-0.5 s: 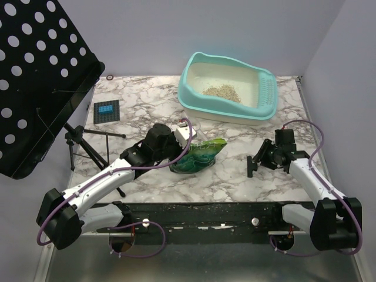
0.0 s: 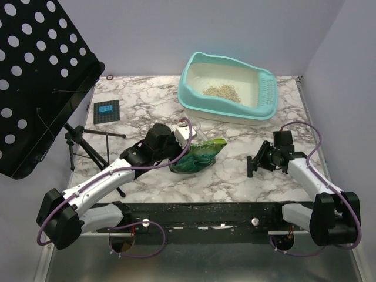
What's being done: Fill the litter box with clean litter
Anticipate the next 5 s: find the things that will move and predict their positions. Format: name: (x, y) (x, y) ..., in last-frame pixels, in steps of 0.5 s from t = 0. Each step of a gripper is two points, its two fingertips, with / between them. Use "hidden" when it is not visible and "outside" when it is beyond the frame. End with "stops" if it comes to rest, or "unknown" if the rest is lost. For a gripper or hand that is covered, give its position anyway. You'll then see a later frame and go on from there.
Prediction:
black bag clip: (251, 166) (252, 161) (253, 156) (243, 147) (225, 134) (207, 125) (202, 130) (198, 135) (197, 136) (197, 140) (198, 146)
robot's left gripper: (188, 151)/(188, 151) (188, 151)/(188, 151) (188, 151)/(188, 151) (183, 144)/(188, 152) (185, 125)/(192, 133) (189, 124)/(193, 129) (191, 120)/(193, 125) (192, 122)/(193, 125) (193, 125)/(193, 125) (193, 132)/(193, 132) (195, 139)/(195, 139)
robot's right gripper: (252, 161)/(259, 165) (254, 164)/(255, 165) (254, 159)/(254, 159) (251, 133)/(251, 133) (230, 120)/(230, 120) (213, 123)/(213, 123) (205, 129)/(205, 129) (201, 131)/(201, 131) (201, 137)/(204, 130) (207, 142)/(211, 128) (203, 150)/(204, 137)

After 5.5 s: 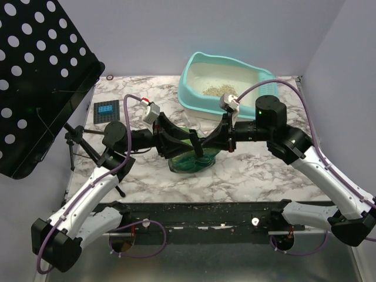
black bag clip: (197, 143) (209, 127) (209, 127) (207, 132) (205, 137) (208, 142) (207, 143) (207, 145) stops
green litter bag: (195, 152) (195, 152) (196, 152) (196, 154) (196, 156) (196, 156) (194, 157) (193, 157) stops
robot's left gripper: (193, 135)/(194, 146) (183, 135)/(188, 145) (185, 143)/(190, 152) (188, 150)/(188, 150) (188, 150)/(188, 150) (187, 149)/(187, 149) (187, 149)/(187, 149) (185, 149)/(185, 149) stops
robot's right gripper: (203, 143)/(203, 143) (214, 129)/(214, 129) (215, 128)/(215, 128) (215, 129)/(215, 129) (209, 137)/(209, 137) (212, 141)/(212, 141) (214, 143)/(214, 143) (210, 144)/(210, 144) (207, 148)/(207, 146) (206, 153)/(205, 144) (212, 134)/(223, 112)

